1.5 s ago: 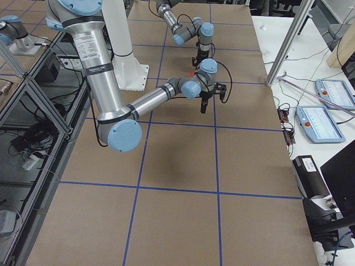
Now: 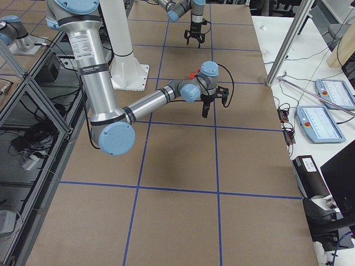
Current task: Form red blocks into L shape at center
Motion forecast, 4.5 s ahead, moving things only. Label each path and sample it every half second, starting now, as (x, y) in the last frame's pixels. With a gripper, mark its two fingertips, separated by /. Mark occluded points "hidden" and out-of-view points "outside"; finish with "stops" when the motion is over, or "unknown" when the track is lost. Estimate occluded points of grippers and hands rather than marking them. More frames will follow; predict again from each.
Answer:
robot's left gripper: (188, 42)/(198, 45) (191, 15)/(195, 20) outside/(199, 3) outside outside outside outside outside stops
robot's right gripper: (208, 106)/(205, 118) (211, 126)/(210, 140) (207, 148)/(208, 166) (210, 151)/(212, 169) (209, 152)/(211, 170) (208, 151)/(210, 169) (209, 148)/(211, 166) (209, 149)/(211, 167) (208, 153)/(210, 171) (208, 152)/(210, 170)

